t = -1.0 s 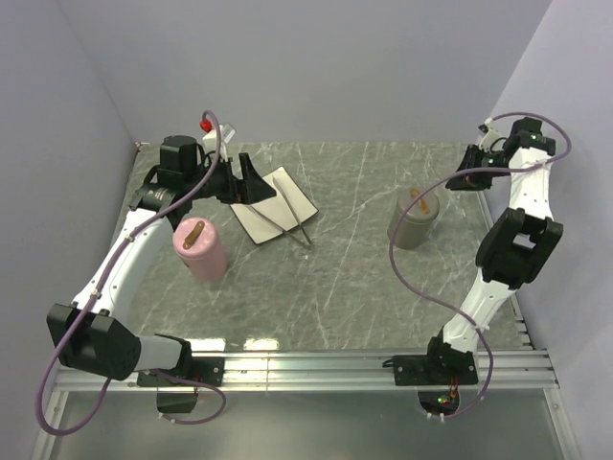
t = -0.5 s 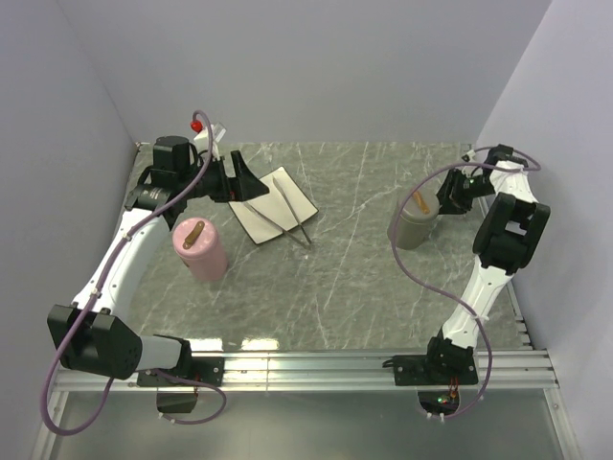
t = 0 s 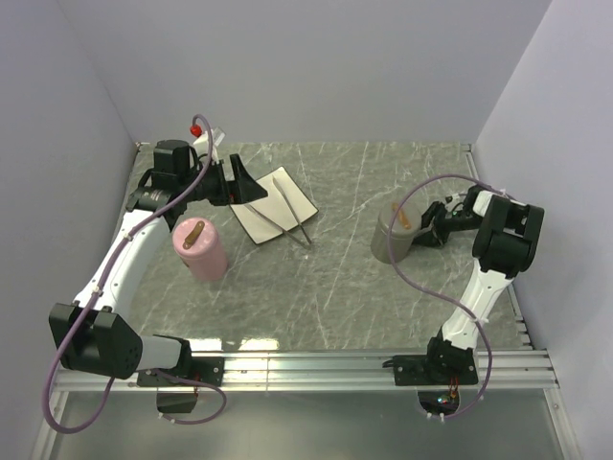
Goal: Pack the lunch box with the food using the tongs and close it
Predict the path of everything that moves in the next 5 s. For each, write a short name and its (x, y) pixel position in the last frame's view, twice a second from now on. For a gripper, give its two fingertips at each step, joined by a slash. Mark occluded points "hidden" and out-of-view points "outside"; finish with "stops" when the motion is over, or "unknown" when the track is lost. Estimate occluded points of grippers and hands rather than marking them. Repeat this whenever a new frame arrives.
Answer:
pink lidded container with leather handle: (200, 249) (200, 249) (200, 249) (201, 251) (214, 263) (232, 282) (234, 285) (234, 285) (237, 283) (254, 268) (274, 261)
grey lidded container with leather handle: (396, 233) (373, 255) (356, 271) (356, 271) (356, 271) (356, 271) (356, 271) (356, 271) (356, 271) (354, 271) (347, 267)
robot's left gripper: (244, 194)/(267, 192) (242, 194)/(265, 192) (186, 191)/(206, 184) (175, 232)/(188, 221) (194, 259)/(203, 245) (230, 265)/(240, 251) (182, 229)/(199, 236) (189, 268)/(194, 297) (220, 266)/(222, 298) (236, 252)/(241, 283) (257, 246)/(262, 276)
robot's right gripper: (405, 231)/(411, 241) (373, 247)/(380, 256) (354, 257)/(362, 265) (373, 248)/(381, 256) (377, 251)/(385, 259) (382, 253)/(391, 259) (411, 249)/(423, 238) (398, 292)/(403, 268) (382, 291)/(386, 267) (368, 289)/(372, 264) (359, 286)/(364, 263)

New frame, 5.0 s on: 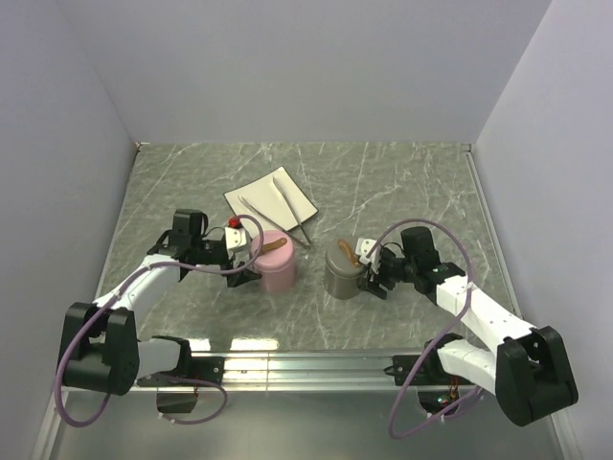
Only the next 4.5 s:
robot's left gripper: (258, 246)/(262, 276) (261, 244)/(267, 273) (232, 252)/(241, 277) (244, 224)/(252, 239) (265, 232)/(275, 248) (268, 241)/(279, 257) (270, 237)/(281, 254) (267, 234)/(281, 253) (234, 196)/(260, 209) (209, 215)/(236, 217)
robot's right gripper: (359, 286)/(364, 263) (353, 279)/(360, 256) (367, 285)/(374, 259) (364, 239)/(376, 219) (351, 252)/(360, 233) (342, 261)/(351, 242) (337, 259)/(347, 240) (339, 254)/(350, 234) (384, 202)/(409, 187) (396, 229)/(425, 225)

